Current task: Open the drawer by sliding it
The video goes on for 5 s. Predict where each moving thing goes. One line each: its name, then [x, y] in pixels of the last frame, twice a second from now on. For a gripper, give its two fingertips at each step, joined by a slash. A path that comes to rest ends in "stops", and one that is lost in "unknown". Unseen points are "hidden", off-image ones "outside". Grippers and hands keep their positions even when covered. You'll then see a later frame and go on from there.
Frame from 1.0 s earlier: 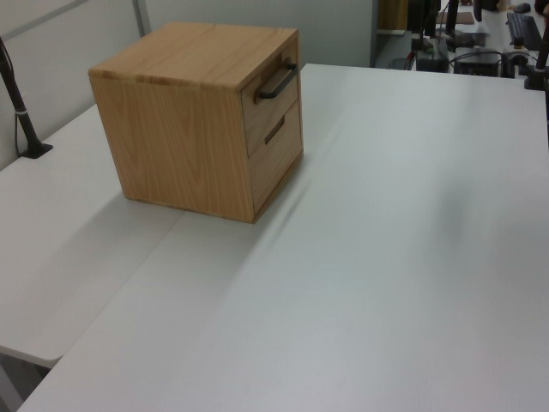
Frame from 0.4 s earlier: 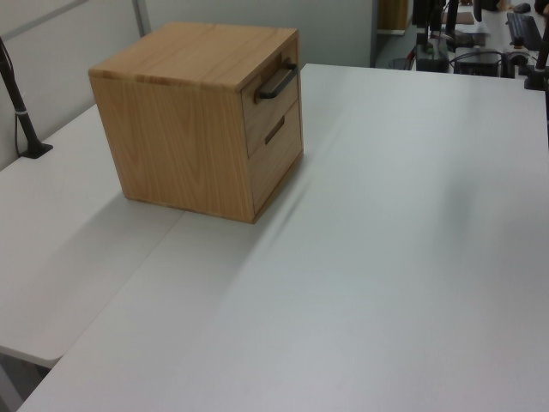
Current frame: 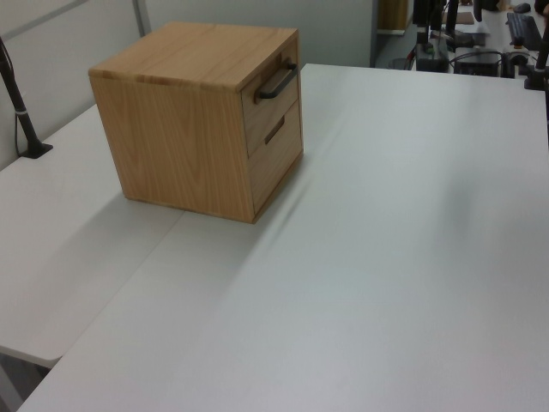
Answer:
wooden drawer with black handle: [226, 94] [226, 94] [226, 94] [226, 94] [226, 94] [226, 94] [226, 94] [226, 94] [226, 94] [242, 96] [279, 100]
gripper: [435, 31]/[422, 44] [433, 32]/[421, 45] [426, 40]/[415, 53] [390, 60]/[380, 75] [360, 60]/[342, 72] [346, 72]/[311, 70] [314, 93]/[280, 77] [299, 93]/[279, 82] [288, 88]/[280, 84] [302, 90]/[295, 86] [344, 94]/[337, 91]

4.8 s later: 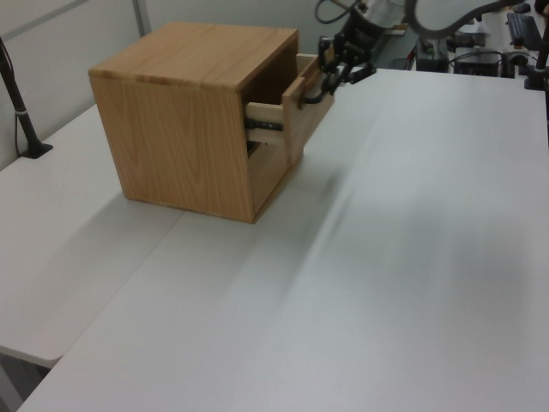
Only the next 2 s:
wooden drawer with black handle: [266, 99] [300, 103] [325, 106] [333, 106] [333, 106]
gripper: [327, 92]/[320, 89] [368, 96]/[361, 93] [404, 98]/[397, 96] [423, 100]/[396, 92] [453, 67]/[430, 72]

